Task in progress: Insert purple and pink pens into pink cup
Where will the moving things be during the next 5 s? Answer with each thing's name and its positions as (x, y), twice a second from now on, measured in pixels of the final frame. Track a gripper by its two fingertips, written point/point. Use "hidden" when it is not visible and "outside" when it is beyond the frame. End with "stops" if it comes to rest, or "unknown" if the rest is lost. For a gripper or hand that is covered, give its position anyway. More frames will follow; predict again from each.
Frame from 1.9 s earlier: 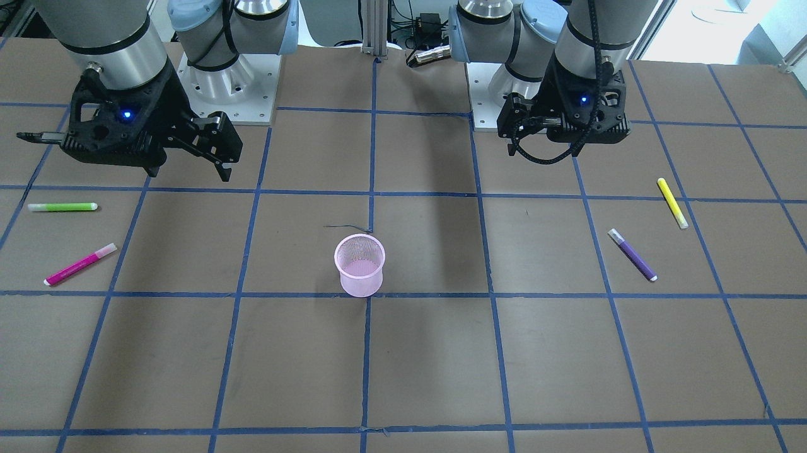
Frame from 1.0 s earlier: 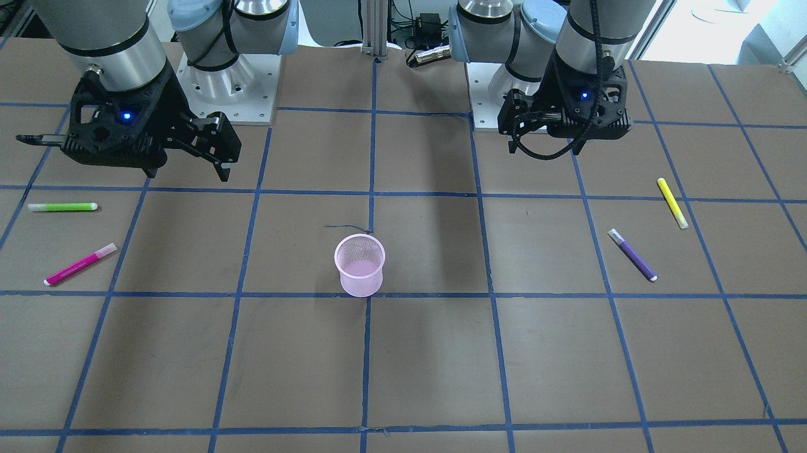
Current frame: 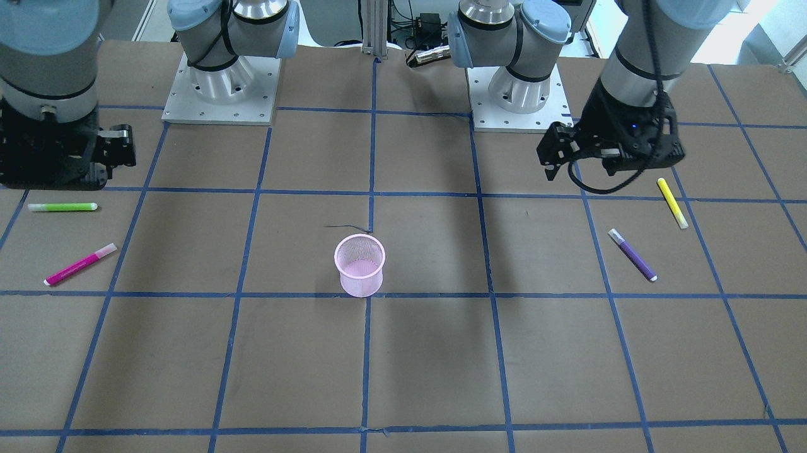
pink pen: (81, 264) (81, 264) (81, 264) (81, 264) (81, 264) (81, 264) (81, 264) (76, 265) (114, 266) (179, 266) (245, 266)
purple pen: (633, 254) (633, 254) (633, 254) (633, 254) (633, 254) (633, 254) (633, 254) (631, 255) (639, 253) (652, 250) (665, 246)
robot's left gripper: (612, 175)/(558, 180) (682, 194)/(641, 212) (707, 232)/(673, 252) (693, 257)/(661, 276) (678, 266)/(648, 285) (666, 269)/(637, 286) (659, 271)/(637, 284) (649, 271)/(636, 279) (651, 272)/(646, 276) (679, 268)/(673, 271) (685, 266)/(679, 269)
robot's right gripper: (97, 176)/(17, 176) (53, 204)/outside (48, 205)/(6, 244) (60, 213)/(40, 253) (61, 251)/(52, 286) (70, 255)/(68, 287) (74, 262)/(74, 282) (73, 268)/(72, 277) (64, 268)/(63, 276) (129, 271)/(127, 281) (226, 264)/(226, 274)

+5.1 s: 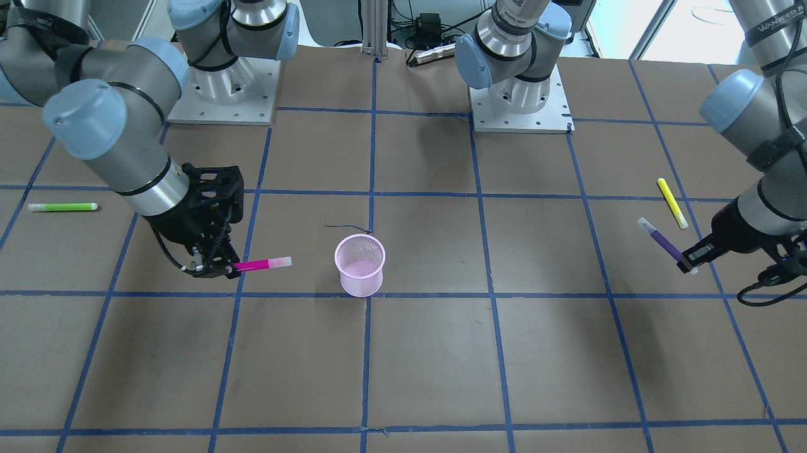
pink pen: (252, 266) (286, 258) (319, 252) (333, 255) (346, 257) (349, 259) (353, 260) stops
purple pen: (667, 245) (662, 245) (657, 245) (654, 245) (644, 246) (601, 255) (557, 265) (500, 270) (444, 261) (403, 255) (383, 256)
robot's left gripper: (686, 265)/(679, 269) (680, 266)/(673, 270) (675, 266)/(668, 269) (671, 265)/(664, 268) (670, 266)/(663, 269) (668, 268)/(661, 271) (626, 284)/(617, 286) (518, 290)/(507, 292) (433, 268)/(422, 269) (399, 271)/(389, 273) (384, 270)/(374, 272)
robot's right gripper: (235, 263)/(235, 273) (294, 254)/(294, 263) (306, 245)/(307, 254) (328, 245)/(330, 254) (333, 248)/(334, 258) (329, 232)/(334, 267) (284, 214)/(271, 254) (215, 170)/(180, 210) (218, 150)/(168, 185) (227, 143)/(157, 158) (227, 137)/(158, 132)

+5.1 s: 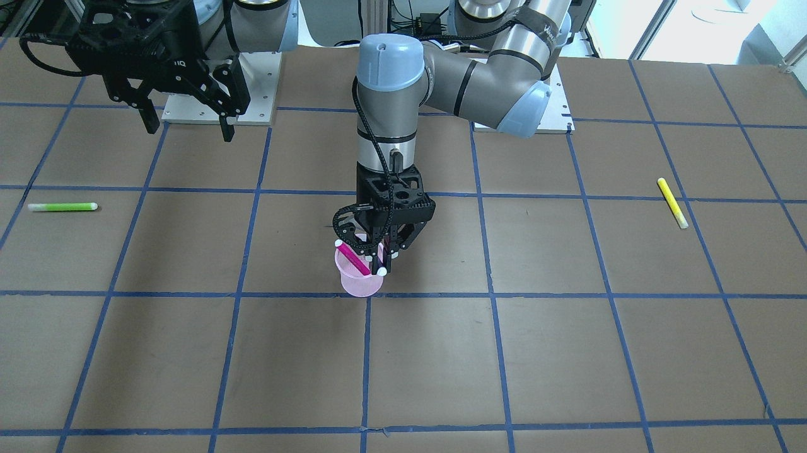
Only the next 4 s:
purple pen: (381, 257) (374, 260) (368, 264) stops
robot's left gripper: (383, 270)/(374, 271) (378, 275)/(369, 276) (373, 277)/(359, 279) (384, 267)/(339, 272) (426, 275)/(372, 279) (480, 253)/(421, 251) (536, 207)/(477, 203) (568, 183)/(510, 180) (585, 175)/(527, 172)
robot's right gripper: (227, 138)/(159, 131) (229, 140)/(165, 128) (231, 140)/(166, 128) (230, 142)/(166, 130) (235, 144)/(171, 133) (247, 142)/(184, 134) stops

